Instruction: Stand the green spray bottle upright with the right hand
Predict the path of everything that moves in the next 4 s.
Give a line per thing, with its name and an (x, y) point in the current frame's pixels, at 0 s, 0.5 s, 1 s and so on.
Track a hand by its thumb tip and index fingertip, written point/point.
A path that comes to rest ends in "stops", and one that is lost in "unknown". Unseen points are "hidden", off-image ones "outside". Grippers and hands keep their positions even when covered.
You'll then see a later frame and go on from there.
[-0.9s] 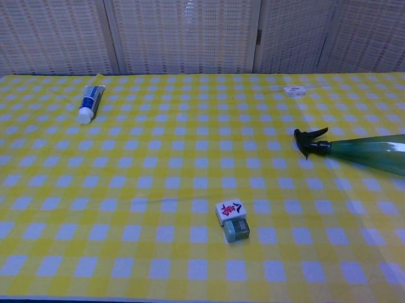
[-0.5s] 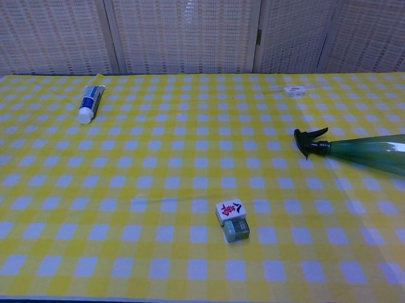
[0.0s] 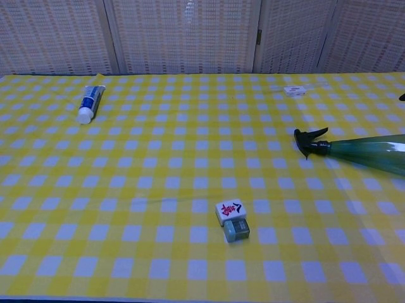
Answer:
green spray bottle: (373, 152) (373, 152) (377, 151) (363, 98) (321, 88) (315, 98) (320, 104) (327, 105) (329, 105)
right robot hand: (404, 145)/(399, 99) (386, 172)/(356, 131) (382, 164)/(362, 135) (358, 102)/(353, 67) (316, 83)/(324, 46) (314, 95)/(324, 61) (325, 105)/(338, 57) (347, 102)/(366, 42) outside

